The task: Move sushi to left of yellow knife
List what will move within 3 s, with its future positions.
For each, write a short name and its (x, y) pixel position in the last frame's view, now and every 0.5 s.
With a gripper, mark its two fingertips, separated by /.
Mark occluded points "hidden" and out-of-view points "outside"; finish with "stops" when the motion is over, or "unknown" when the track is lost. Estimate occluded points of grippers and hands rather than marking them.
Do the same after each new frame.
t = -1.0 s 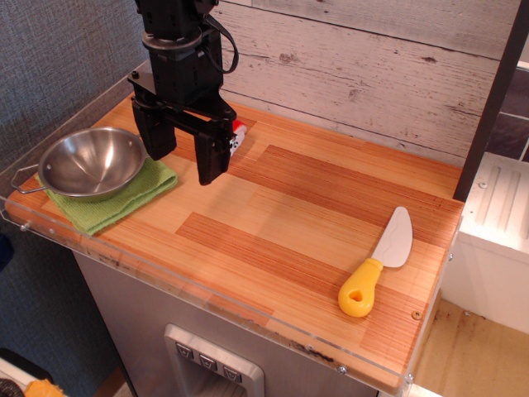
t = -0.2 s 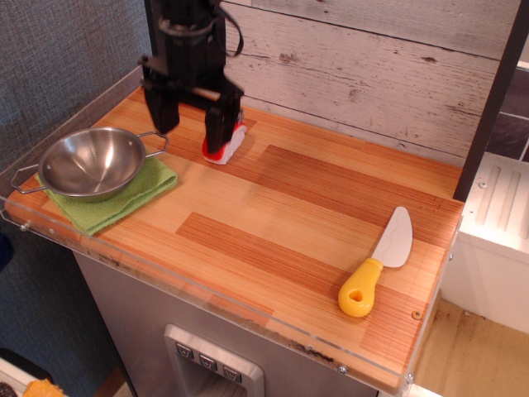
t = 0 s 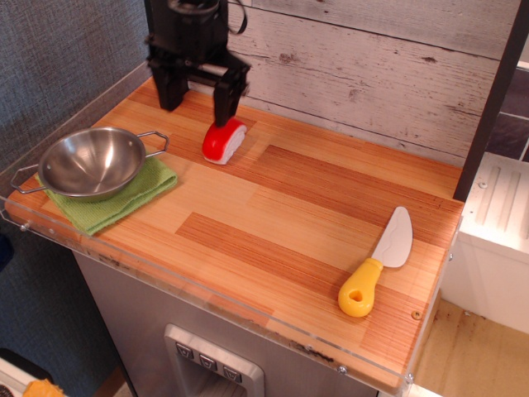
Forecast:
red and white toy sushi: (224, 141) (218, 140) (212, 139) (248, 142) (262, 237) (268, 249) (271, 257)
black robot gripper: (171, 108)/(223, 123) (182, 127)/(226, 139) (193, 146)/(229, 155) (230, 149)/(268, 159) (247, 237)/(282, 258) (250, 237)/(294, 264) (245, 207)/(299, 237)

